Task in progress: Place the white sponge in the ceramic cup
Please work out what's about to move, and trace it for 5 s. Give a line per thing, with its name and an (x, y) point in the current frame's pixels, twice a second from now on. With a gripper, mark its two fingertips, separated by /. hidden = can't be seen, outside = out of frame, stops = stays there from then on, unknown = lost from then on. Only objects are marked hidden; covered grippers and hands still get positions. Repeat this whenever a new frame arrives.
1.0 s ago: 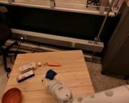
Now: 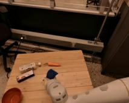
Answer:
robot's right gripper: (48, 78)/(47, 78) (48, 79)/(47, 79) (48, 80)/(47, 80) (48, 80)/(47, 80) (48, 80)/(47, 80) (48, 80)/(47, 80) (48, 80)/(47, 80) (49, 80)/(48, 80) (51, 80)/(46, 80) (55, 79)/(40, 81) (55, 79)/(39, 81)

